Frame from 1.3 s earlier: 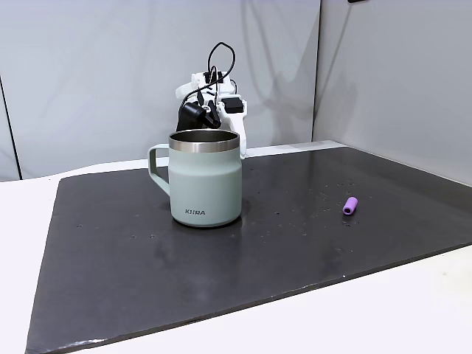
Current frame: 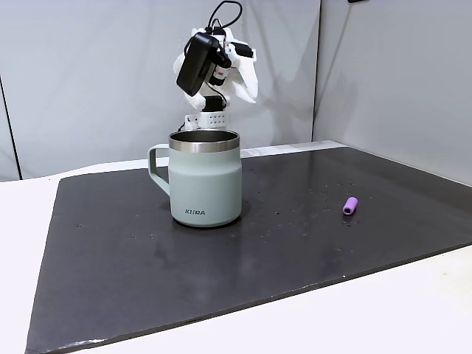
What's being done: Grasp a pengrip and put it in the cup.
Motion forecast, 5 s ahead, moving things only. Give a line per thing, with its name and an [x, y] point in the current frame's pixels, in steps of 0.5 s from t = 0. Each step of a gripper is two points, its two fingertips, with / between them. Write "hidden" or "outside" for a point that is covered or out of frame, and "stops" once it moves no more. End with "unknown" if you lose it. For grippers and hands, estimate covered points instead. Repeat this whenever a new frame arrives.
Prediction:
purple pen grip: [350, 206] [350, 206] [350, 206] [350, 206] [350, 206] [350, 206] [344, 205] [318, 149] [284, 99] [223, 80] [202, 83]
white robot gripper: [253, 103]/[255, 98] [262, 102]/[266, 96] [294, 121]/[306, 114] [324, 149]/[351, 137] [341, 181]/[372, 173] [340, 205]/[370, 202] [341, 204]/[349, 203] [315, 149]/[323, 147] [281, 100]/[290, 97] [223, 81]/[230, 79] [203, 84]/[210, 83]

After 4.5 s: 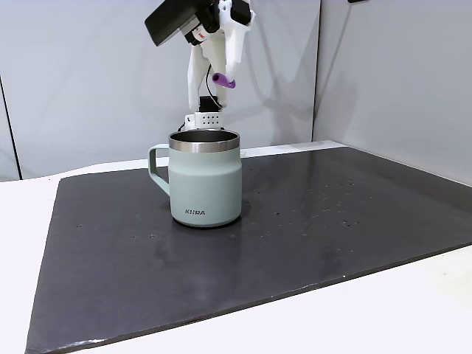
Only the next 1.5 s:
purple pen grip: [223, 80] [202, 83] hidden hidden
white robot gripper: [223, 81]/[230, 79] [203, 84]/[210, 83] [196, 89]/[214, 78] [195, 92]/[221, 73]

